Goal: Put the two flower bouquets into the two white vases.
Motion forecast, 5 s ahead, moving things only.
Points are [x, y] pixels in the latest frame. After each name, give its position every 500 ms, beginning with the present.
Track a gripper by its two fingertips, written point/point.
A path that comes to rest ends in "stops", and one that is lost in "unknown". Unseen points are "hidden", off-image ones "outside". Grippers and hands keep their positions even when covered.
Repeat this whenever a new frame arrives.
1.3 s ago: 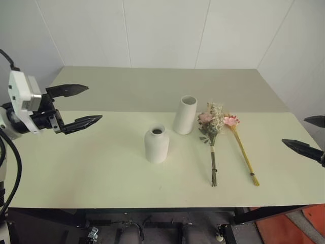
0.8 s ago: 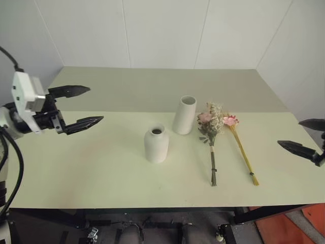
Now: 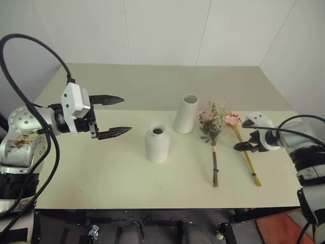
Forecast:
yellow wheat bouquet with pink flowers: [242, 144] [251, 118] [251, 68] [229, 21] [212, 35] [195, 59] [191, 70] [193, 70] [193, 70] [192, 70] [189, 70]
pink rose bouquet: [213, 139] [212, 139] [210, 139] [209, 139] [208, 139] [209, 139] [210, 139] [211, 139] [214, 137] [272, 53] [206, 20]
left gripper: [124, 100]/[132, 128] [115, 98]/[125, 125] [110, 96]/[120, 122] [107, 96]/[118, 123] [102, 98]/[114, 124] [101, 98]/[113, 125] [105, 100]/[116, 126] [106, 101]/[117, 127] [106, 102]/[117, 128] [104, 102]/[115, 128] [87, 117]/[99, 141]
right gripper: [243, 136]/[234, 147] [252, 117]/[248, 121] [250, 73]/[247, 74] [226, 31]/[222, 29] [209, 45]/[205, 44] [199, 75]/[188, 78] [209, 115]/[195, 123] [217, 137]/[207, 144] [217, 145]/[213, 148] [256, 80]/[251, 78] [197, 38]/[191, 36]

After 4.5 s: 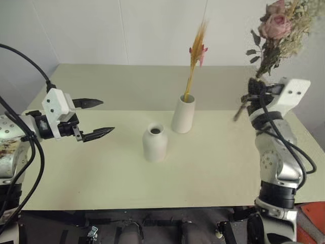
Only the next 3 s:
pink rose bouquet: [272, 53] [206, 20] [169, 48] [162, 61] [158, 79] [153, 97] [149, 108]
left gripper: [104, 102]/[115, 128] [87, 117]/[99, 141] [78, 123]/[91, 148] [77, 124]/[90, 148] [78, 120]/[91, 145] [79, 117]/[92, 142] [80, 115]/[92, 140]
right gripper: [256, 80]/[251, 78] [197, 38]/[191, 36] [163, 80]/[155, 79] [156, 90]/[150, 91] [199, 104]/[191, 114] [243, 117]/[232, 137] [290, 124]/[276, 149]

